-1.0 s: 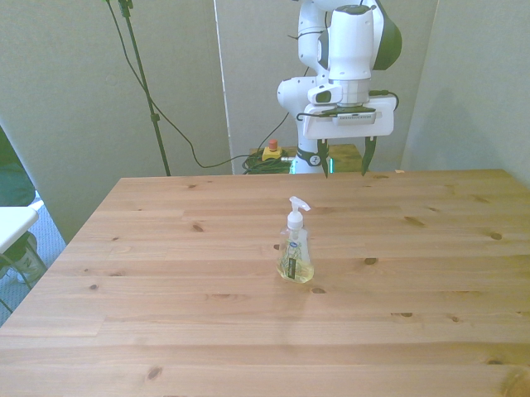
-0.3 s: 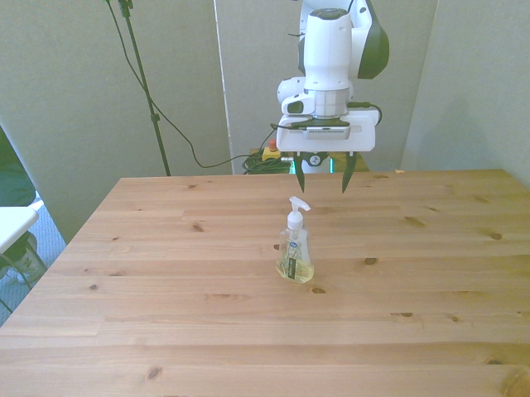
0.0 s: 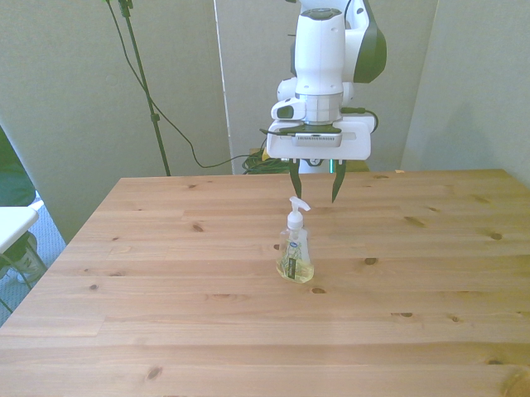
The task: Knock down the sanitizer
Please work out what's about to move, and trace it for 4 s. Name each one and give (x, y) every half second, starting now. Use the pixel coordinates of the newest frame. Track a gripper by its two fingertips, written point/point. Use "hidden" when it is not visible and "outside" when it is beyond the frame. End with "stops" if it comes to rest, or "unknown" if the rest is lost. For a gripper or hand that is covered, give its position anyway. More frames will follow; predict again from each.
clear sanitizer pump bottle: (295, 249) (295, 249) (295, 249) (289, 275) (284, 300) (279, 321) stops
robot gripper: (300, 202)/(333, 203) (305, 218)/(322, 220) (296, 230)/(303, 231) (286, 251)/(292, 252) (276, 273)/(280, 274) (267, 294)/(269, 294) (262, 300)/(264, 302) (258, 291)/(281, 300) (277, 258)/(320, 270)

